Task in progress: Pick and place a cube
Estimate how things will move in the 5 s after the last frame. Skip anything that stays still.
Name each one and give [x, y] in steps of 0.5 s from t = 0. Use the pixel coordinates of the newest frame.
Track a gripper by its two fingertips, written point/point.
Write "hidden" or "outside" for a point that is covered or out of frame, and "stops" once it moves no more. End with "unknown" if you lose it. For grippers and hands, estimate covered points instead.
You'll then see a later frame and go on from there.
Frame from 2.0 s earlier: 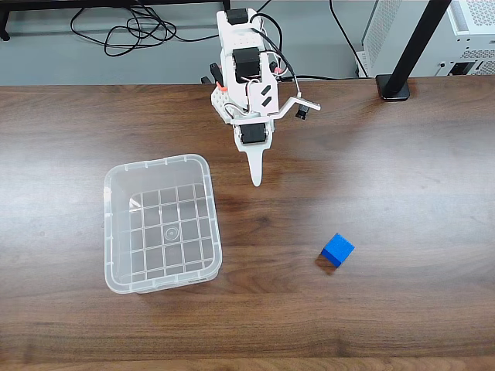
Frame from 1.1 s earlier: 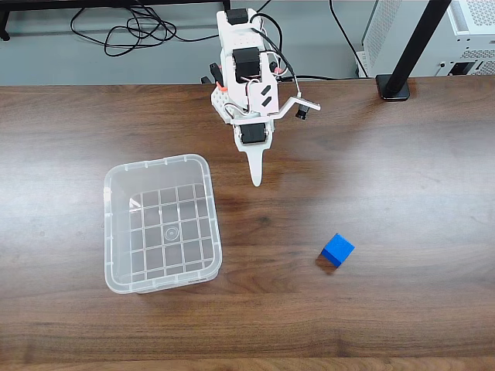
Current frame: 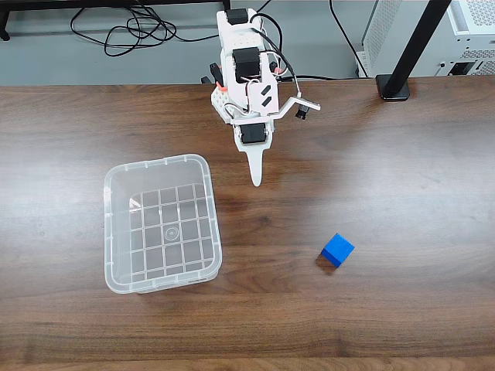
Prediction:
blue cube: [337, 250] [337, 250] [337, 250] [337, 250] [337, 250] [315, 245] [277, 236] [239, 228] [202, 233] [165, 247] [165, 247]
white robot gripper: [257, 185]/[256, 183] [264, 186]/[262, 184] [276, 192]/[272, 188] [310, 219]/[293, 206] [344, 245]/[315, 224] [332, 252]/[304, 229] [290, 246]/[272, 225] [248, 239]/[240, 221] [203, 244]/[204, 223] [155, 256]/[165, 230] [210, 226]/[211, 208]

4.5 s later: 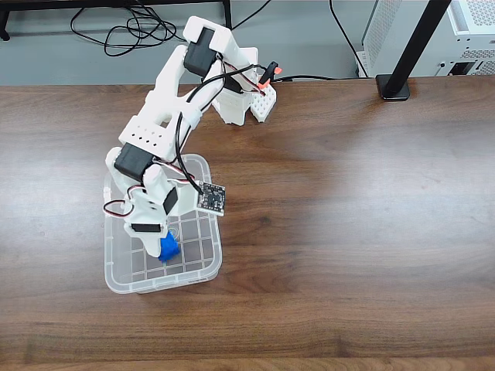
white robot gripper: [155, 256]/[165, 230] [210, 226]/[211, 208] [264, 196]/[258, 187] [268, 187]/[263, 182] [259, 183]/[257, 180] [255, 182]/[255, 179] stops

